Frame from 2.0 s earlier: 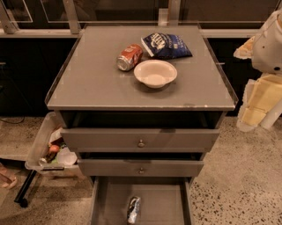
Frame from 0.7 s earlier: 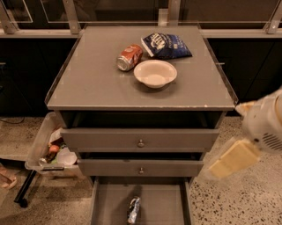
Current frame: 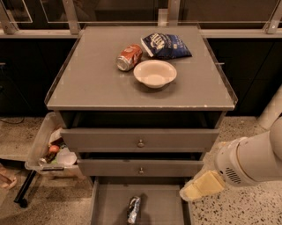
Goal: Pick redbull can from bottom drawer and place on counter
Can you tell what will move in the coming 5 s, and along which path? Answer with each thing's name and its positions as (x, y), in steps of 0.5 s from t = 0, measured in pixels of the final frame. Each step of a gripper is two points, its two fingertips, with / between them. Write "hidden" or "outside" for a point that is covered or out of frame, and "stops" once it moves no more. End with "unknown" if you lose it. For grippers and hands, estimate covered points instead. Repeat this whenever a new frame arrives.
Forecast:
robot gripper: (182, 196)/(219, 145) (174, 202)/(212, 153) (159, 207)/(197, 166) (149, 208)/(188, 174) (145, 215)/(185, 180) (149, 217)/(188, 183) (156, 207)/(193, 177) (151, 212)/(184, 186) (149, 214)/(180, 189) (137, 222)/(170, 207) (132, 223)/(163, 215)

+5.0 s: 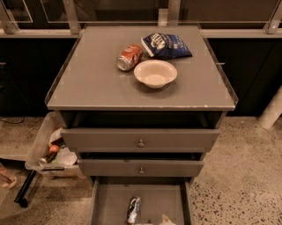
robot gripper: (132, 223)/(163, 215) (130, 222)/(162, 207) (127, 219)/(158, 195) (128, 214)/(157, 189) (126, 214)/(156, 189) (122, 216)/(153, 193) (120, 216)/(149, 195) (120, 217)/(149, 197) (119, 216)/(149, 197) (119, 216)/(146, 198) (123, 212)/(143, 198)

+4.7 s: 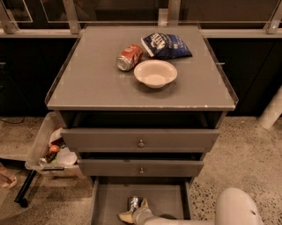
silver and blue Red Bull can: (133, 210) (135, 207) (136, 205) (136, 205) (143, 208) (153, 212) (163, 211) (171, 209) (172, 206) (177, 197) (187, 181)
robot gripper: (119, 215)/(145, 198) (125, 210)/(142, 199) (128, 207)/(140, 200) (128, 207)/(140, 199) (135, 210)/(147, 202) (145, 215)/(157, 206) (156, 216)/(167, 205) (164, 214)/(173, 203) (165, 211)/(174, 198) (171, 204)/(176, 188) (183, 190)/(185, 171)

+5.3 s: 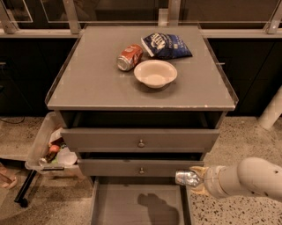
silver and blue Red Bull can: (193, 179) (200, 176) (207, 171) (225, 142) (242, 113) (248, 86) (230, 62) (212, 66) (208, 70) (208, 72) (207, 75)
robot gripper: (190, 189)/(190, 168) (198, 186)/(196, 164) (205, 182)/(204, 160) (223, 154)/(221, 130) (240, 126)/(238, 101) (246, 99)/(244, 73) (229, 74)/(226, 50) (209, 77)/(207, 55) (204, 80)/(203, 59) (204, 82)/(203, 58) (205, 89)/(205, 51)

